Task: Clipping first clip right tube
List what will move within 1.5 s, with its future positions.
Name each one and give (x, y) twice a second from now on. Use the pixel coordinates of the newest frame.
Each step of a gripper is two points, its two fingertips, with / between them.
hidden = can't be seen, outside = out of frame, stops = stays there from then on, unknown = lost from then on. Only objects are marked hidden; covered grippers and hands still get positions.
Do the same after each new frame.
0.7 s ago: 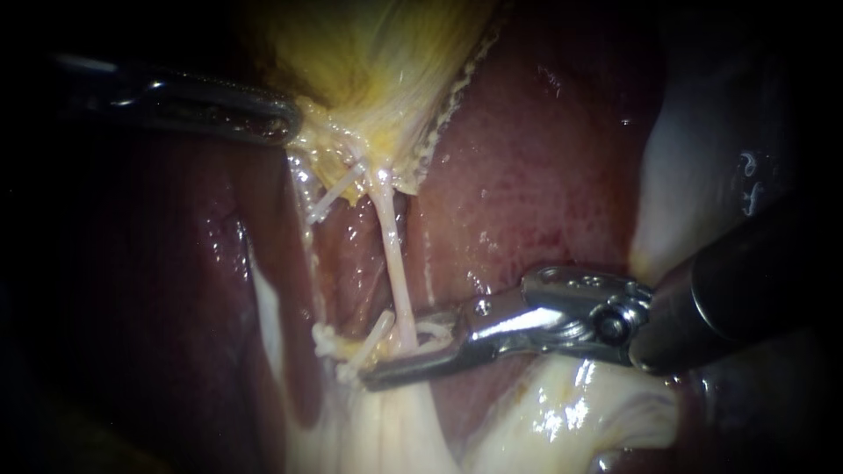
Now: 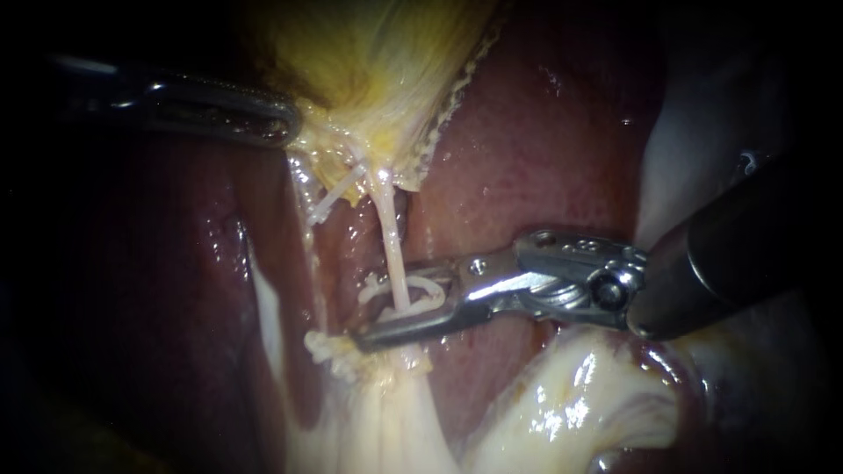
white surgical clip: (402, 298) (399, 328) (396, 338) (393, 348)
right gripper: (356, 342)/(362, 294) (361, 379)/(357, 321) (355, 385)/(352, 336) (349, 391)/(347, 351)

